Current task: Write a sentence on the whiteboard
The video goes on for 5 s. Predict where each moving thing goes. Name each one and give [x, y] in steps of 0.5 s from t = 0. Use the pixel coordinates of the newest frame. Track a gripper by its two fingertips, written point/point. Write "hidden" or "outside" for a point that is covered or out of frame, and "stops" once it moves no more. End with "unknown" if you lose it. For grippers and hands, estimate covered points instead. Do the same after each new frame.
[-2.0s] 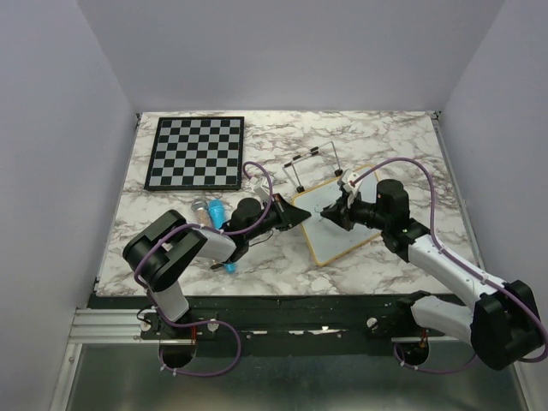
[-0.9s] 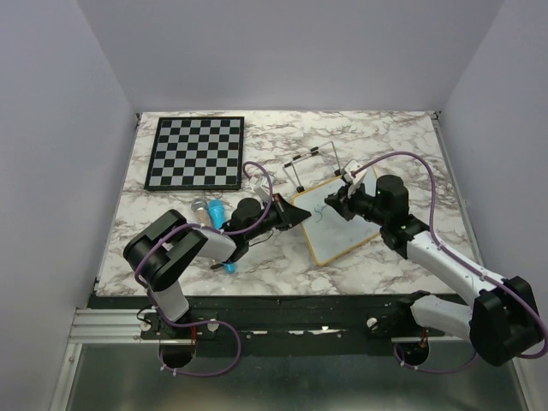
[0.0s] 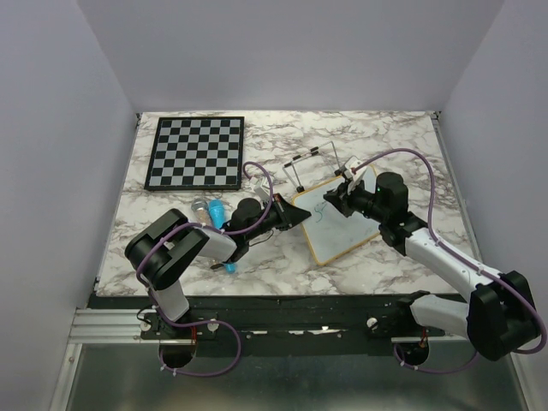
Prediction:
robot's right gripper: [325, 194]/[326, 193] [325, 200]/[326, 198] [327, 206]/[329, 204] [333, 194]/[334, 192] [335, 193]/[337, 192] [334, 196]/[335, 194] [334, 197]/[335, 196] [333, 198]/[335, 196] [334, 196]/[335, 194] [332, 195]/[334, 194] [330, 200]/[331, 198]

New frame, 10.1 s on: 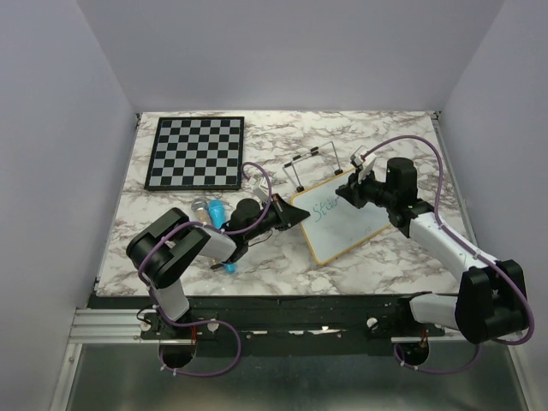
marker pen: [347, 187] [348, 191] [348, 198] [349, 195] [362, 184] [366, 186] stops
robot's right gripper: [337, 190]/[339, 188] [338, 193]/[340, 192] [337, 203]/[339, 202] [336, 194]/[338, 193] [358, 183]/[359, 182] [356, 188]/[358, 186] stops

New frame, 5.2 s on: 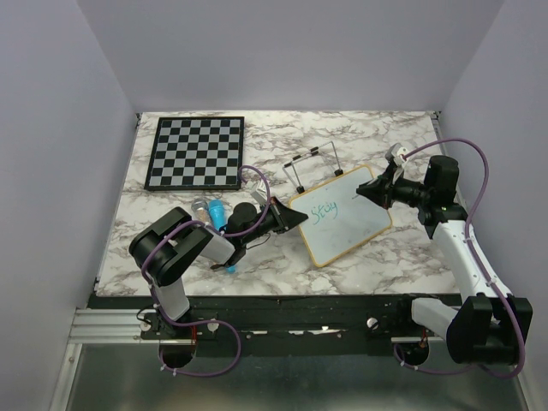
marker pen: [367, 187] [368, 187] [368, 187] [358, 187] [354, 189] [353, 191] [354, 196] [356, 200] [356, 197] [358, 196] [360, 192]
robot's right gripper: [358, 188]/[359, 187] [359, 188]/[360, 186] [359, 187]/[361, 185] [347, 190]/[348, 188] [343, 192]/[343, 190] [342, 193]/[343, 191] [344, 199]/[344, 197] [345, 202]/[345, 200] [345, 192]/[346, 191] [347, 201]/[348, 199] [351, 194]/[352, 192]

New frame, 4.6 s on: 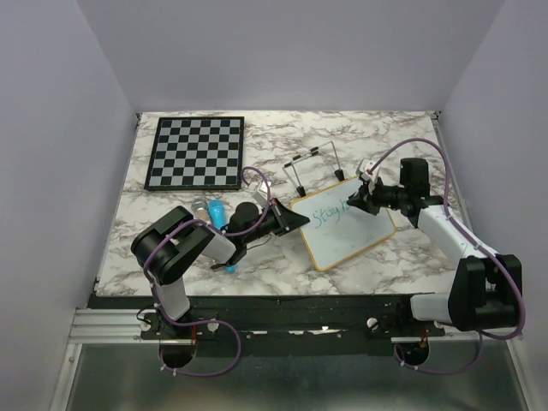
marker pen: [358, 197] [360, 191] [361, 189] [362, 188] [363, 189] [362, 190] [362, 190] [363, 187] [363, 192] [362, 191] [364, 186]
robot's right gripper: [348, 201]/[349, 199] [351, 193]/[352, 191] [352, 190]/[353, 188] [355, 188]/[356, 187] [353, 191]/[355, 189] [353, 193]/[354, 191] [352, 193]/[353, 191] [355, 188]/[356, 186] [354, 195]/[355, 193] [352, 196]/[353, 194] [356, 186]/[358, 184]

